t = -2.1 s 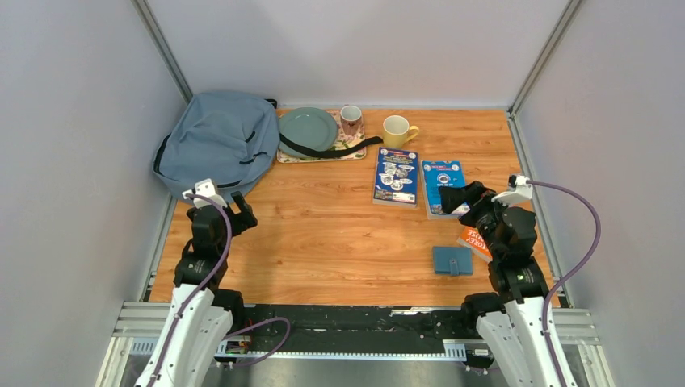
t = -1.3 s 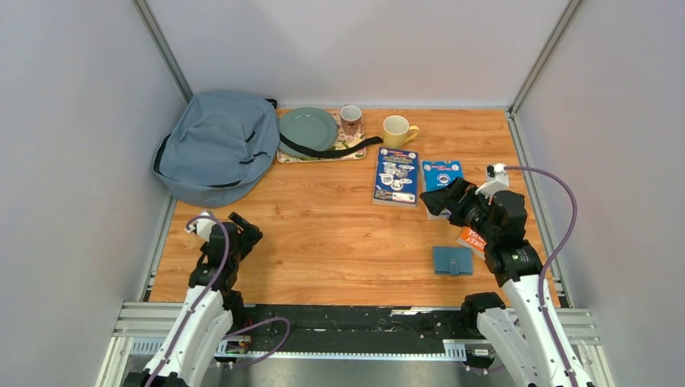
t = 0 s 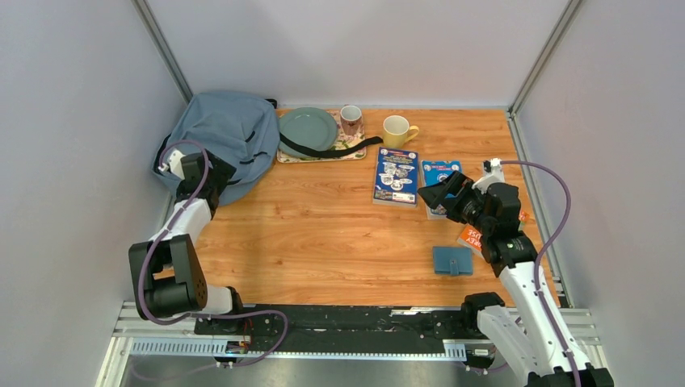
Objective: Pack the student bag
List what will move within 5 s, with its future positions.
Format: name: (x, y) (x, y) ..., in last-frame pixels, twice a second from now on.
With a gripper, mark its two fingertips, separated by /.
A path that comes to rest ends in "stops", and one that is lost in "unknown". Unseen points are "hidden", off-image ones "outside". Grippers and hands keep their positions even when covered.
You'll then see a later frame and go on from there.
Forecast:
blue-grey backpack: (218, 145) (216, 149) (210, 166) (221, 181) (236, 194) (256, 202) (276, 199) (318, 198) (345, 213) (349, 217) (349, 217)
robot's left gripper: (212, 190)/(227, 168) (223, 195)/(224, 193) (218, 199)/(218, 199) (226, 208)/(226, 208) (253, 214)/(253, 214) (271, 228)/(271, 228) (275, 230)/(275, 230) (289, 229)/(289, 229) (292, 250)/(299, 249) (273, 243)/(287, 239) (263, 245)/(280, 240)
robot's right gripper: (420, 189)/(441, 199) (421, 188)/(442, 198) (419, 187)/(439, 197) (404, 190)/(421, 200) (341, 201)/(359, 210) (306, 196)/(318, 208) (324, 195)/(324, 195) (376, 191)/(376, 191) (394, 241)/(396, 242) (391, 244)/(412, 254) (397, 241)/(420, 252)

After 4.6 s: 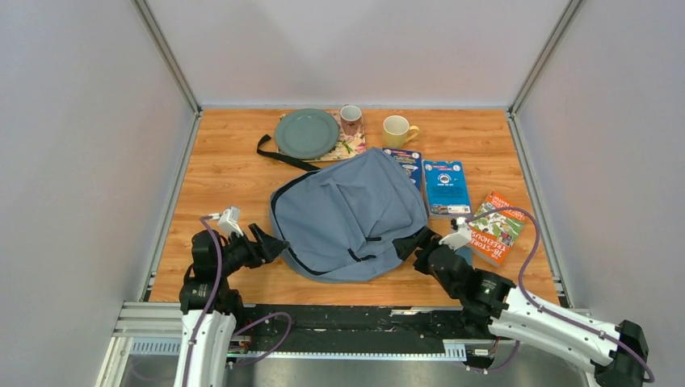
robot's left gripper: (273, 247)/(287, 242) (263, 245)/(280, 239) (265, 246)/(281, 240) (266, 223)/(281, 222) (296, 244)/(312, 245) (316, 251)/(336, 255) (333, 254)/(349, 255) (343, 254)/(350, 254) (344, 254)/(344, 254) (343, 257)/(343, 257) (339, 264)/(343, 264)
robot's right gripper: (395, 241)/(416, 251) (395, 243)/(419, 253) (401, 239)/(412, 245) (402, 244)/(402, 244) (400, 250)/(400, 250) stops

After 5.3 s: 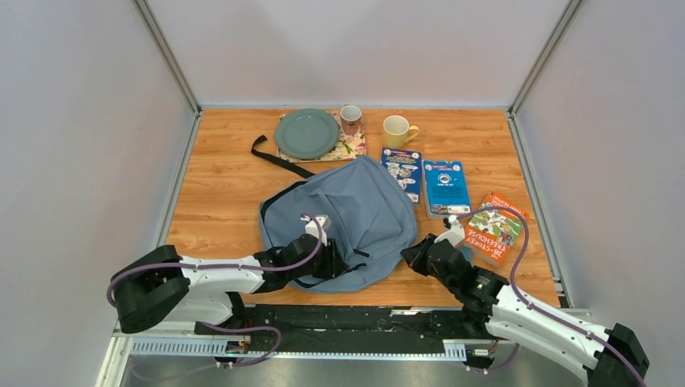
robot's left gripper: (340, 264)/(348, 265) (343, 265)/(343, 265) (338, 258)/(338, 258) (318, 255)/(318, 255) (314, 263)/(314, 263) (329, 263)/(329, 263) (332, 265)/(332, 265) (337, 264)/(337, 264) (325, 257)/(339, 264) (330, 260)/(344, 268) (334, 266)/(344, 272)
robot's right gripper: (403, 251)/(403, 251) (403, 251)/(403, 251) (406, 244)/(406, 244) (409, 229)/(409, 229) (402, 239)/(417, 249) (359, 267)/(376, 278) (341, 255)/(359, 271) (350, 266)/(350, 266) (356, 262)/(356, 262) (351, 269)/(351, 269) (351, 270)/(351, 270)

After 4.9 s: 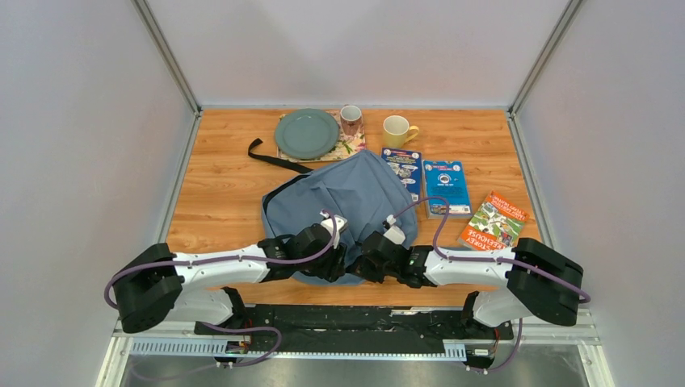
blue-grey backpack: (339, 217) (338, 217) (337, 217) (337, 216) (337, 217) (341, 213) (347, 213) (341, 222) (334, 230) (337, 230) (340, 228)
robot's left gripper: (332, 265)/(344, 272) (341, 270)/(341, 270) (333, 263)/(333, 263) (331, 262)/(331, 262) (335, 258)/(335, 258) (326, 255)/(326, 255) (305, 254)/(305, 254) (318, 276)/(318, 276) (335, 282)/(335, 282) (345, 274)/(345, 274) (348, 271)/(348, 271)
robot's right gripper: (350, 270)/(350, 270) (350, 270)/(350, 270) (344, 265)/(344, 265) (343, 265)/(343, 265) (347, 269)/(347, 269) (355, 266)/(355, 266) (373, 254)/(373, 254) (367, 233)/(367, 233) (370, 226)/(386, 227) (362, 269)/(377, 279) (365, 273)/(365, 273)

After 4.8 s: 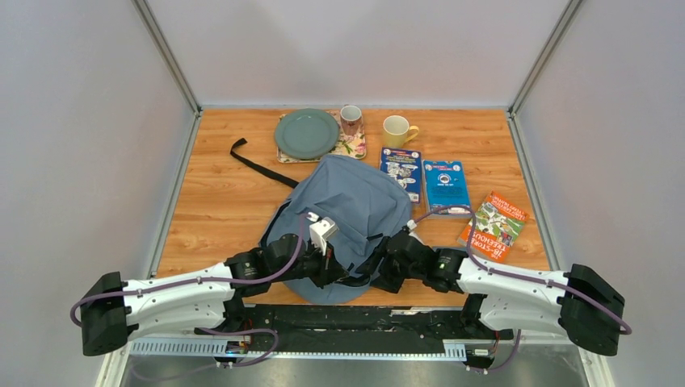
blue-grey backpack: (337, 230) (342, 226) (348, 222) (351, 225) (353, 227) (355, 228) (356, 228) (354, 223) (350, 226) (346, 229) (342, 234)
dark blue book: (400, 176) (400, 172) (401, 164) stops
robot's left gripper: (348, 272)/(348, 272) (339, 267)/(339, 267) (312, 268)/(312, 268) (332, 273)/(332, 273) (344, 274)/(344, 274) (336, 271)/(336, 271) (295, 252)/(295, 252) (287, 227)/(287, 227) (283, 215)/(283, 215) (244, 225)/(269, 226) (229, 225)/(256, 224)
robot's right gripper: (357, 271)/(369, 282) (378, 259)/(378, 259) (399, 240)/(399, 240) (389, 243)/(401, 252) (363, 269)/(376, 283) (372, 274)/(372, 274) (378, 276)/(378, 277) (371, 274)/(371, 274) (371, 273)/(371, 273) (371, 281)/(371, 281) (347, 288)/(347, 288)

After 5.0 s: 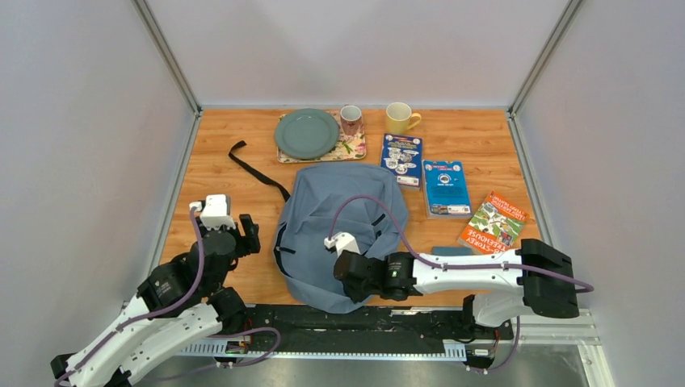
blue-grey backpack: (341, 235) (330, 236) (312, 218) (316, 220) stops
robot's left gripper: (229, 226)/(256, 224) (235, 226)/(262, 226) (241, 228)/(268, 229) (304, 188)/(330, 197) (361, 151)/(385, 160) (366, 152)/(387, 155) (375, 166)/(394, 166) (382, 170)/(394, 169) (385, 167)/(396, 167) (389, 166)/(396, 165) (389, 168)/(391, 168)
robot's right gripper: (346, 290)/(347, 290) (353, 284)/(353, 284) (338, 265)/(353, 250) (401, 197)/(424, 199) (409, 184)/(426, 194) (406, 173)/(421, 183) stops

